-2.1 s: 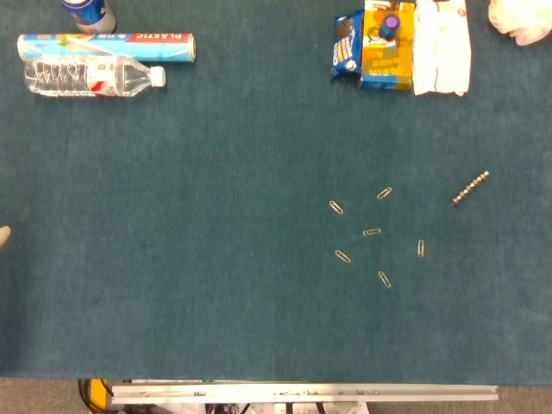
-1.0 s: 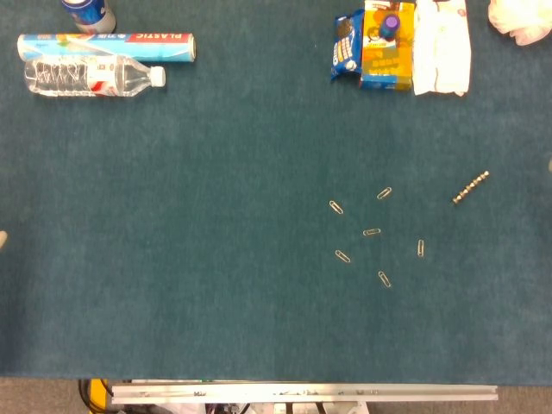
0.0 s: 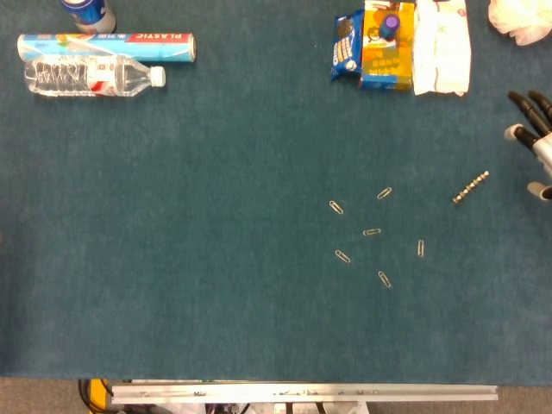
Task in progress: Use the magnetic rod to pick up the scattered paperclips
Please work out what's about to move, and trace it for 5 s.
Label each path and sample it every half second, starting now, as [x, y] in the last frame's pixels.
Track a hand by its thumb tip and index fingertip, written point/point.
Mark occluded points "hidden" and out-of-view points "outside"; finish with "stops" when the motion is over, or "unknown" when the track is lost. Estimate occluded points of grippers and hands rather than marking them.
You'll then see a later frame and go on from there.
right robot hand: [531, 186]/[509, 135] [515, 180]/[495, 147] [507, 184]/[487, 157] [501, 189]/[480, 160] [501, 195]/[478, 161] [495, 190]/[477, 165] [491, 188]/[475, 166] [488, 187]/[474, 167] [487, 186]/[474, 169] stops

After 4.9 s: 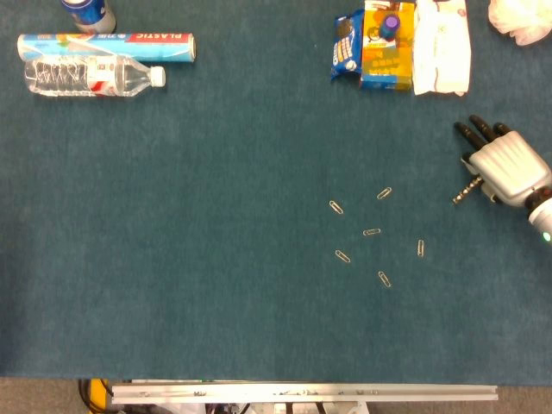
beaded metal magnetic rod: [471, 187] [472, 188] [471, 191] [476, 189] [468, 193] [450, 207] [434, 221] [423, 220] [401, 217] [382, 214] [391, 195]
metal paperclip: [421, 248] [421, 248] [421, 248] [421, 248] [421, 248] [421, 248] [421, 248] [413, 242] [394, 236] [377, 234] [383, 216]
metal paperclip: [372, 232] [372, 232] [372, 232] [372, 232] [372, 232] [372, 232] [372, 232] [372, 232] [371, 233] [371, 231] [377, 214]
right robot hand: [485, 185]/[475, 172] [485, 185]/[477, 174] [484, 185]/[477, 175] [482, 188]/[476, 177] [476, 195]/[468, 185] [457, 208]/[449, 198] [440, 221]/[431, 212] [428, 220]/[420, 212] [406, 216]/[398, 208] [387, 213]/[379, 206] [396, 194]/[387, 187]

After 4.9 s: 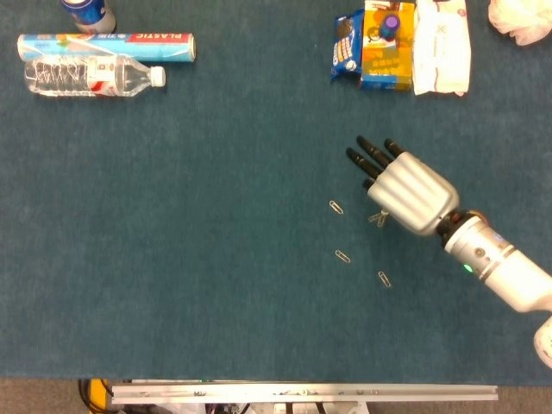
beaded metal magnetic rod: [390, 198] [394, 183] [393, 180] [379, 186] [358, 193] [344, 197] [348, 194] [379, 189] [385, 213] [389, 241] [393, 260]
metal paperclip: [382, 219] [386, 205] [385, 201] [372, 207] [353, 213] [341, 216] [344, 213] [373, 209] [379, 232] [385, 258] [391, 278]
metal paperclip: [376, 216] [380, 203] [380, 199] [367, 205] [347, 210] [336, 214] [340, 211] [367, 205] [373, 229] [380, 256] [385, 276]
metal paperclip: hidden [384, 193] [385, 195] [373, 203] [353, 209] [341, 212] [344, 210] [373, 204] [378, 228] [384, 255] [390, 274]
metal paperclip: [336, 207] [336, 207] [336, 207] [336, 207] [336, 207] [336, 207] [340, 205] [368, 199] [373, 223] [380, 249] [385, 271]
right robot hand: [395, 198]/[386, 191] [399, 182]/[391, 175] [398, 178]/[390, 171] [384, 185]/[375, 178] [363, 191]/[354, 184] [349, 195]/[341, 188] [353, 192]/[344, 185] [385, 188]/[376, 181] [390, 213]/[382, 205] [394, 241]/[387, 233] [398, 260]/[391, 252]

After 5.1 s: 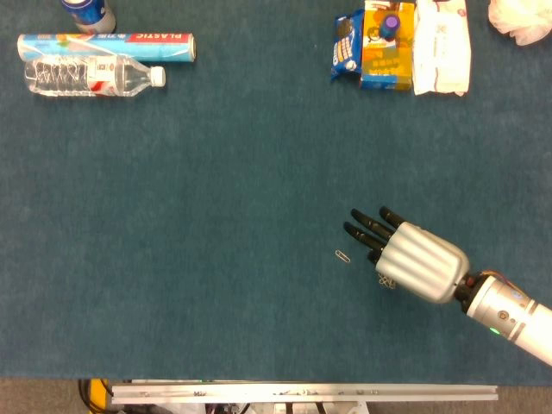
beaded metal magnetic rod: [394, 263] [389, 267] [391, 269] [386, 267] [375, 259] [362, 247] [392, 217] [432, 192] [447, 191] [451, 197] [447, 191]
metal paperclip: [392, 281] [387, 284] [389, 286] [385, 284] [372, 276] [359, 264] [384, 236] [422, 212] [435, 213] [446, 219] [444, 218]
metal paperclip: [386, 279] [382, 282] [384, 285] [379, 282] [367, 274] [354, 262] [379, 233] [416, 210] [430, 210] [442, 219] [443, 214]
metal paperclip: [391, 278] [386, 280] [388, 283] [384, 280] [372, 273] [358, 261] [384, 232] [421, 208] [435, 209] [444, 216] [445, 214]
metal paperclip: [386, 275] [382, 277] [384, 279] [379, 277] [368, 269] [355, 257] [379, 227] [417, 203] [430, 204] [441, 212] [442, 210]
metal paperclip: [385, 279] [385, 279] [386, 282] [383, 279] [371, 272] [357, 260] [383, 231] [420, 207] [434, 208] [443, 216] [445, 213]
right robot hand: [399, 263]/[392, 255] [394, 267]/[386, 259] [396, 269]/[388, 261] [392, 267]/[384, 259] [380, 259]/[372, 251] [367, 247]/[360, 239] [398, 217]/[389, 209] [438, 192]/[430, 185] [453, 191]/[444, 184] [464, 201]/[436, 180] [501, 203]/[468, 157]

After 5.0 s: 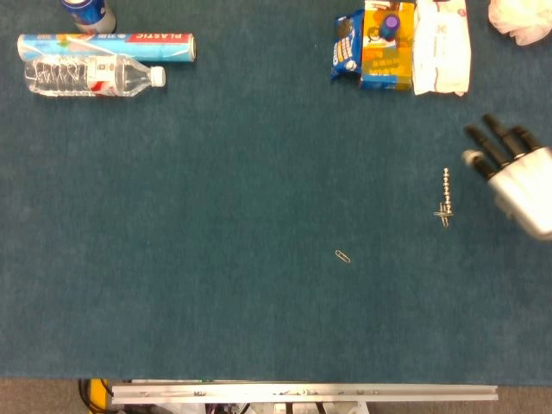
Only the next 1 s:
right robot hand: [501, 203]/[468, 157] [550, 183]/[549, 141] outside

